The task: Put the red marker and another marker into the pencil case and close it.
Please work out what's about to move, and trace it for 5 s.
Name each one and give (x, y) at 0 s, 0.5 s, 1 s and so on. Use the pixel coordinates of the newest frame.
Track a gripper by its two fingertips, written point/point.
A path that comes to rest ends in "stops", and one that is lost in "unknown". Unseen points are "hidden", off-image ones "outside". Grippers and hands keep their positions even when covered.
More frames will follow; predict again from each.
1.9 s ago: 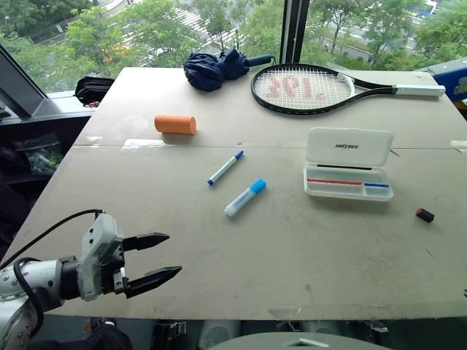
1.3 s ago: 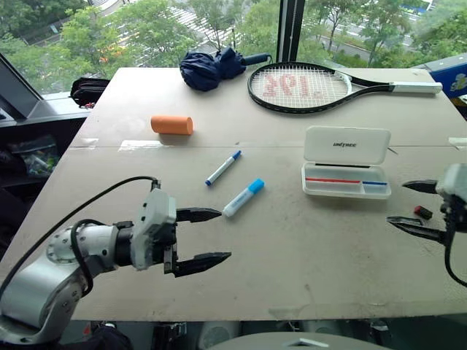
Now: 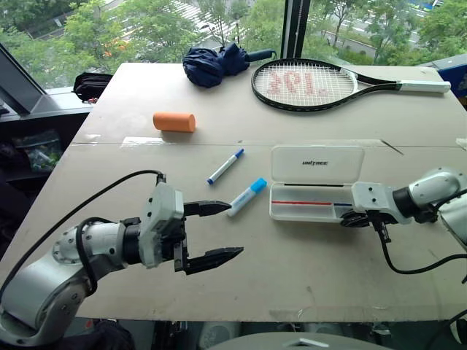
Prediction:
white plastic pencil case: (317, 184) (317, 193) (317, 193) (317, 193) (317, 193) (317, 193) (317, 193) (314, 191) (317, 192) (324, 202) (325, 207)
thin white marker with dark blue cap: (225, 168) (226, 167) (229, 166) (228, 166) (255, 178) (306, 193) (315, 201) (309, 200) (308, 198) (319, 214) (323, 223)
thick marker with light blue cap: (245, 198) (245, 198) (245, 198) (245, 198) (245, 198) (245, 198) (245, 198) (245, 198) (248, 197) (254, 208) (272, 215)
left gripper: (232, 206)/(244, 249) (219, 201)/(234, 237) (193, 184)/(214, 199) (214, 174)/(222, 179) (238, 182)/(242, 188) (289, 191)/(293, 199) (299, 197)/(303, 205) (286, 183)/(293, 199) (253, 185)/(263, 201) (241, 205)/(247, 217) (257, 211)/(260, 225)
right gripper: (341, 216)/(340, 224) (345, 219)/(345, 232) (363, 203)/(353, 230) (362, 209)/(347, 235) (366, 220)/(350, 245) (387, 232)/(369, 257) (412, 218)/(388, 254) (405, 211)/(383, 258) (379, 212)/(363, 263) (380, 223)/(364, 272) (392, 233)/(372, 281)

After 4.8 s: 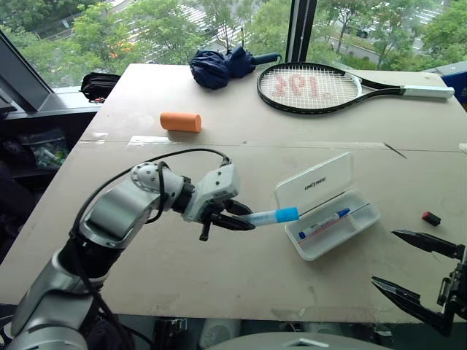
white plastic pencil case: (325, 207) (324, 206) (322, 204) (320, 200) (319, 198) (318, 197) (323, 203) stops
thin white marker with dark blue cap: (324, 223) (322, 223) (319, 219) (312, 209) (311, 208) (311, 207) (314, 209) stops
thick marker with light blue cap: (268, 217) (278, 213) (285, 202) (295, 189) (324, 203) (337, 207) (329, 217) (328, 234) stops
left gripper: (253, 213)/(255, 227) (263, 209)/(266, 221) (271, 199)/(275, 211) (278, 188)/(283, 199) (304, 204)/(309, 214) (322, 209)/(327, 217) (318, 218)/(323, 226) (322, 231)/(324, 238) (287, 228)/(291, 244) (244, 222)/(248, 250) (251, 242)/(250, 280)
right gripper: (391, 232)/(371, 279) (394, 234)/(373, 283) (395, 235)/(373, 285) (394, 233)/(372, 282) (393, 232)/(371, 281) (393, 234)/(370, 282) (395, 236)/(369, 282) (395, 236)/(369, 283) (394, 230)/(371, 274) (394, 222)/(374, 263) (435, 208)/(413, 234)

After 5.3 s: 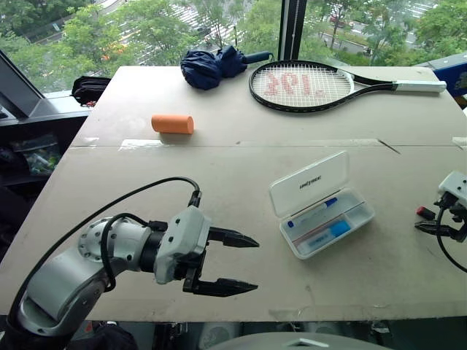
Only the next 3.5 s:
white plastic pencil case: (320, 206) (316, 204) (319, 204) (321, 204) (320, 207) (329, 219) (325, 219) (326, 222)
small red and black eraser: (425, 214) (388, 209) (373, 213) (360, 216) (359, 216) (365, 218) hidden hidden
left gripper: (260, 246)/(258, 287) (254, 244)/(255, 283) (249, 244)/(251, 283) (244, 244)/(248, 281) (244, 239)/(249, 276) (244, 239)/(251, 276) (244, 237)/(250, 273) (245, 239)/(253, 275)
right gripper: (433, 203)/(414, 225) (387, 205)/(386, 215) (366, 193)/(368, 209) (359, 170)/(360, 182) (338, 141)/(335, 148) (344, 180)/(344, 185) (339, 214)/(340, 219) (330, 217)/(331, 223)

